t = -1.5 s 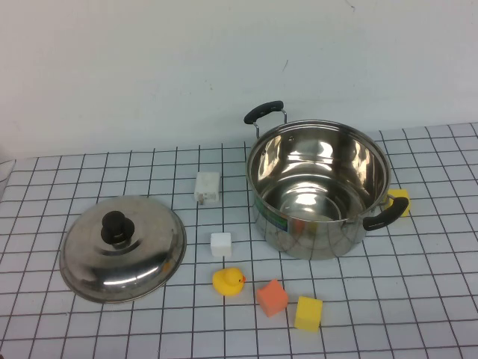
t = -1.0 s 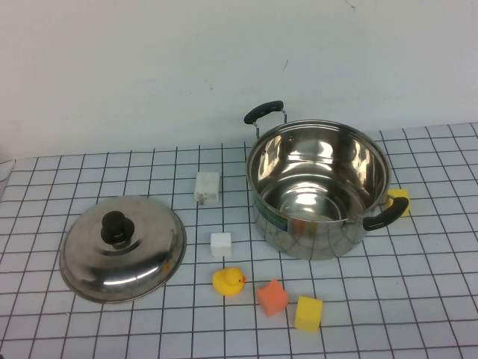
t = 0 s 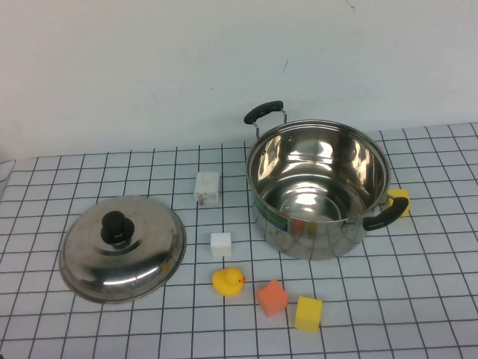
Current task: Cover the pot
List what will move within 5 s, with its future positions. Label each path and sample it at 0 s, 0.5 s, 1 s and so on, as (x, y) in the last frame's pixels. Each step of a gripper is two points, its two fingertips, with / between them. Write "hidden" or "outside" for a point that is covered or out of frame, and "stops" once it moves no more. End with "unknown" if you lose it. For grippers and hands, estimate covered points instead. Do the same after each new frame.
robot's left gripper: outside outside outside outside outside outside outside (53, 158)/(60, 157) (71, 191)/(108, 192) (88, 230)/(122, 232) (92, 218)/(125, 220)

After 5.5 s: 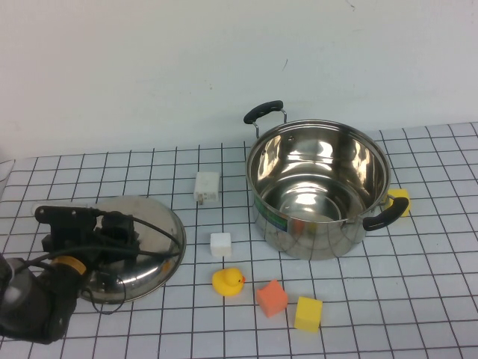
steel pot lid with black knob: (122, 249) (119, 248) (171, 196) (222, 144) (264, 121) (291, 143) (319, 164) stops
robot's left gripper: (96, 216)/(127, 216) (103, 214)/(121, 215) (85, 159)/(106, 158) (135, 77)/(158, 79) (276, 84)/(297, 91) (320, 106)/(339, 114) (320, 118)/(339, 127) (321, 124)/(340, 132) (318, 120)/(337, 127) (318, 120)/(337, 127) (321, 123)/(339, 131)

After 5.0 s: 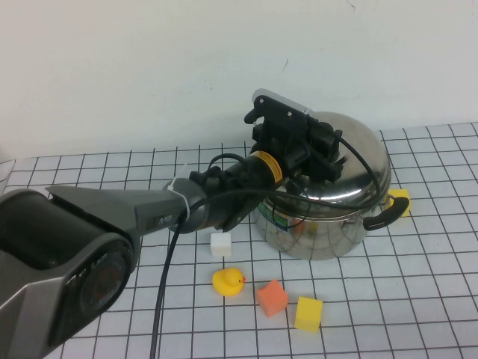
steel pot lid with black knob: (321, 166) (322, 165) (320, 165) (316, 162) (312, 158) (320, 160) (319, 160) (317, 162) stops
robot's left gripper: (321, 123)/(339, 131) (320, 126)/(338, 134) (319, 127)/(337, 135) (317, 126)/(335, 133) (311, 116)/(330, 122) (320, 119)/(339, 126) (319, 121)/(338, 127) (314, 121)/(332, 128) (312, 125)/(331, 131) (297, 93)/(334, 103) outside

